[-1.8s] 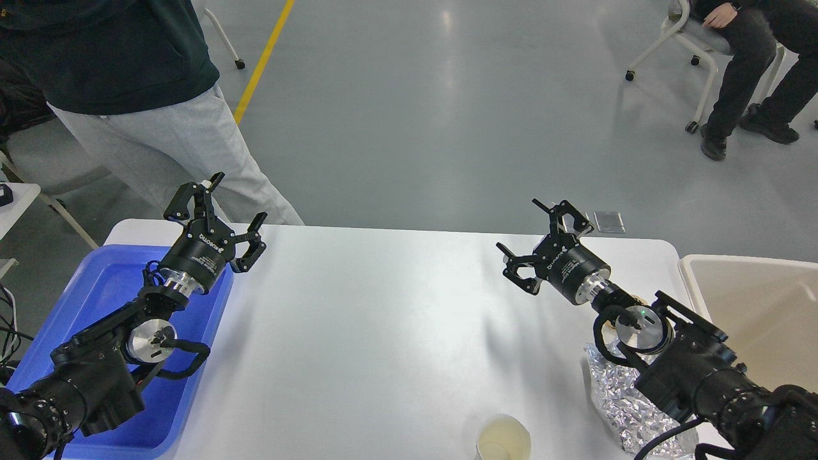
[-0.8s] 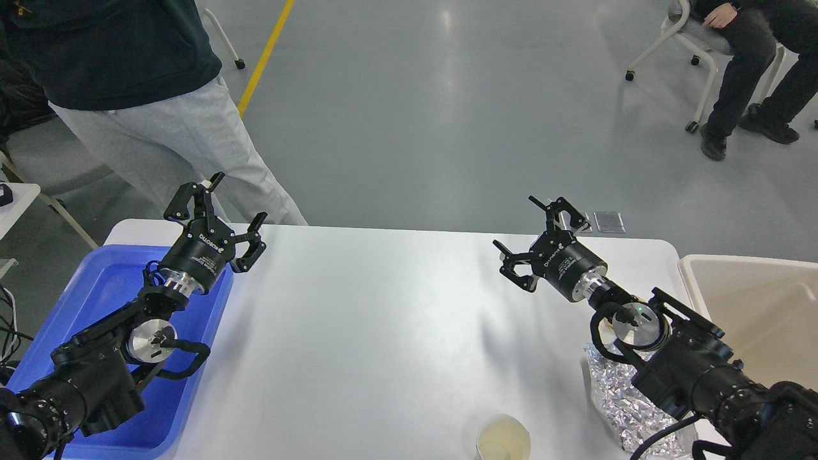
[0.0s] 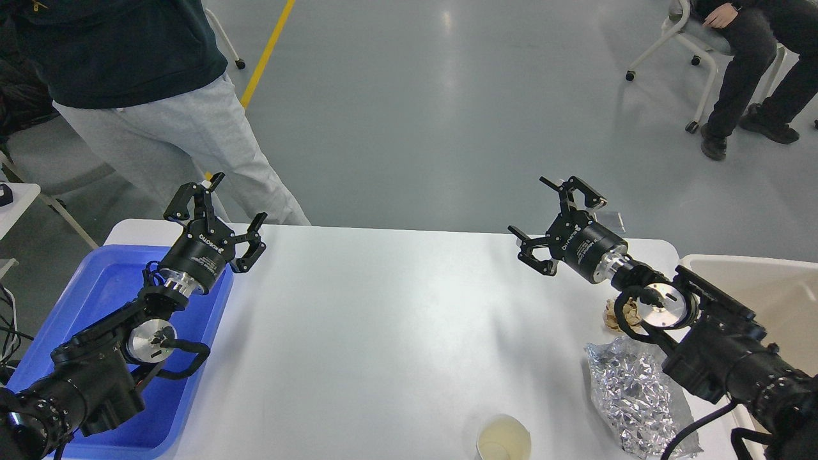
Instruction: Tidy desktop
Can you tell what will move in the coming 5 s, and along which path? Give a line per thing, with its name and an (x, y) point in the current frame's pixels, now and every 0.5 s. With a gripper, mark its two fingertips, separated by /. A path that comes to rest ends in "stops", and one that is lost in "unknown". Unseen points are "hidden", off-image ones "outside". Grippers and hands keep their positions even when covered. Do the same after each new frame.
robot's right gripper: (545, 176)/(515, 219) (556, 178)/(530, 224) (579, 191)/(559, 243) (621, 211)/(610, 268) (626, 219)/(635, 274) (557, 233)/(594, 273) (507, 269)/(562, 281) (521, 312)/(580, 309) (529, 342)/(587, 335) (525, 397)/(583, 392) (510, 420)/(567, 416)

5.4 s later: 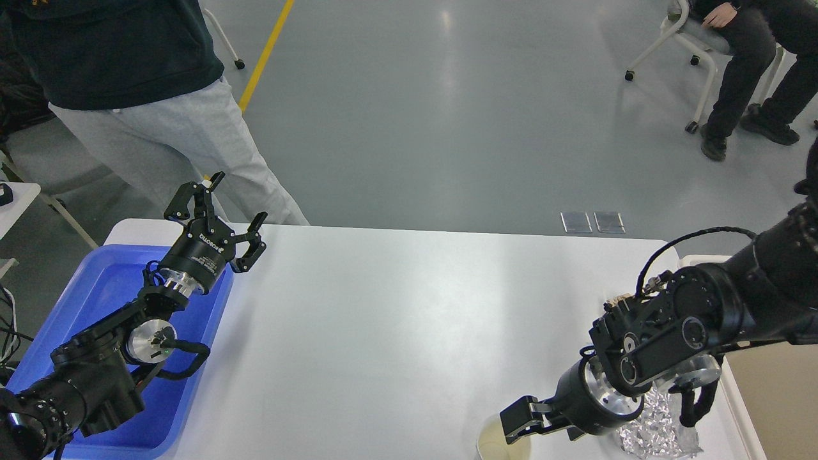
white paper cup: (504, 442) (504, 442) (504, 442) (504, 442) (511, 436) (536, 392) (591, 288) (710, 201) (813, 181) hidden hidden
robot's right gripper: (500, 424)/(557, 422) (491, 423)/(545, 425) (491, 428)/(542, 433) (499, 430)/(526, 434) (521, 430)/(521, 430) (544, 388)/(544, 388) (591, 279)/(591, 279) (720, 201)/(720, 201) outside outside outside

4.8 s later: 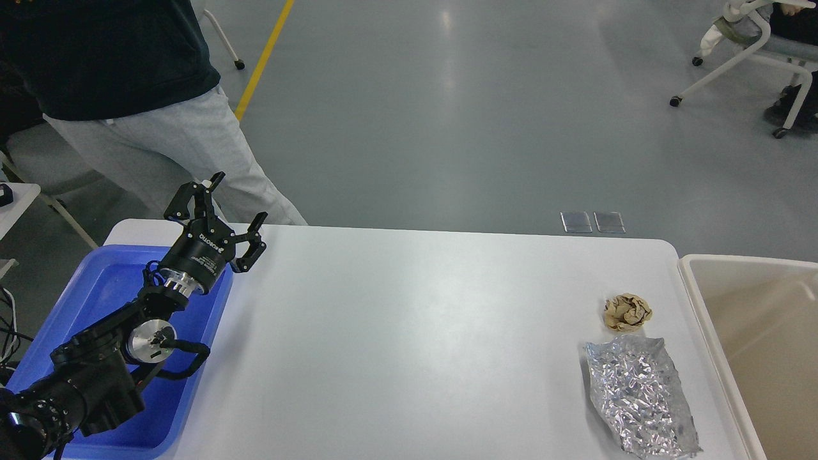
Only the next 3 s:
white paper cup: hidden (810, 348) (798, 373) hidden hidden hidden hidden
robot's right gripper: outside outside outside outside/(808, 379) (760, 190)/(725, 234) (659, 83)/(613, 126) (594, 112)/(548, 148)

